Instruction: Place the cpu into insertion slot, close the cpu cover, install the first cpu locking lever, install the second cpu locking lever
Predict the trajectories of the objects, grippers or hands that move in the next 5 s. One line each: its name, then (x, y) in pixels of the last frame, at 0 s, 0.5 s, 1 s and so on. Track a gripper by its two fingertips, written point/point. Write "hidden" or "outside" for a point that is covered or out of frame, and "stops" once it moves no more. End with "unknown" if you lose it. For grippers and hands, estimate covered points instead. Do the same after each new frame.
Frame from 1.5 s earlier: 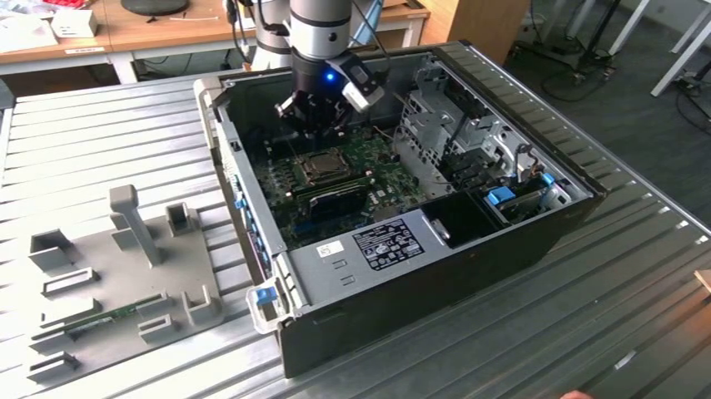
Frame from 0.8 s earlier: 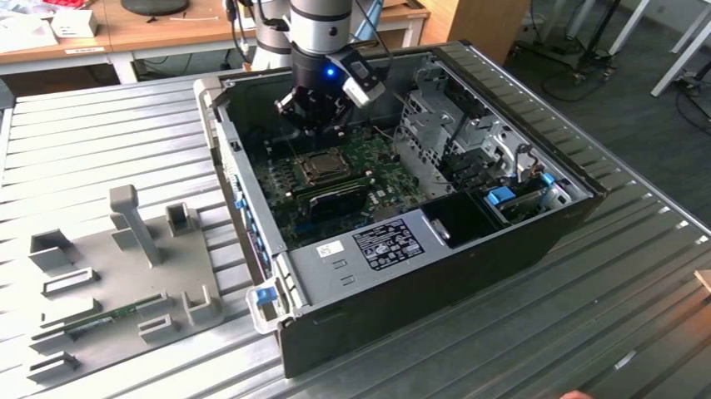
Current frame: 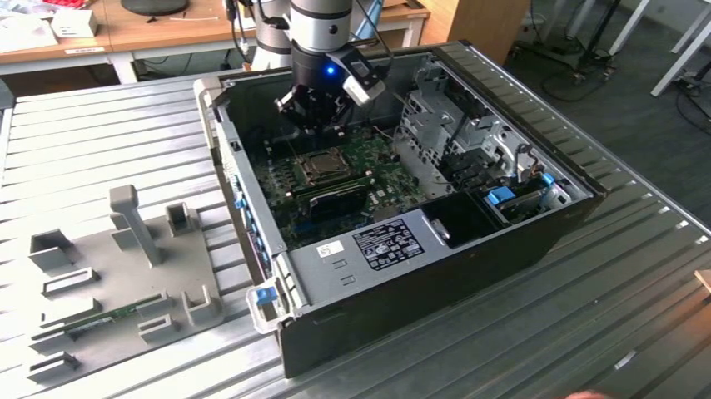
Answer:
gripper: (317, 141)/(317, 141) (317, 141)/(316, 141) (311, 143)/(310, 143) (303, 145)/(302, 145) (297, 147)/(296, 147) (292, 148)/(292, 148) (291, 146)/(290, 146) (288, 146)/(288, 146) (287, 143)/(286, 143) stops

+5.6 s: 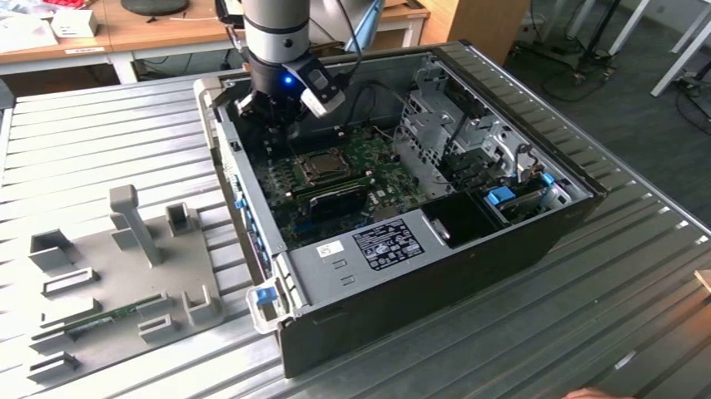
metal cpu locking lever: (293, 147) (294, 147) (294, 146) (294, 145) (294, 144) (297, 140) (307, 140) (313, 141) stops
gripper: (284, 137)/(283, 137) (283, 136)/(282, 136) (282, 135)/(282, 135) (284, 134)/(284, 134) (290, 133)/(289, 133) (295, 132)/(295, 132) (301, 130)/(300, 130) stops

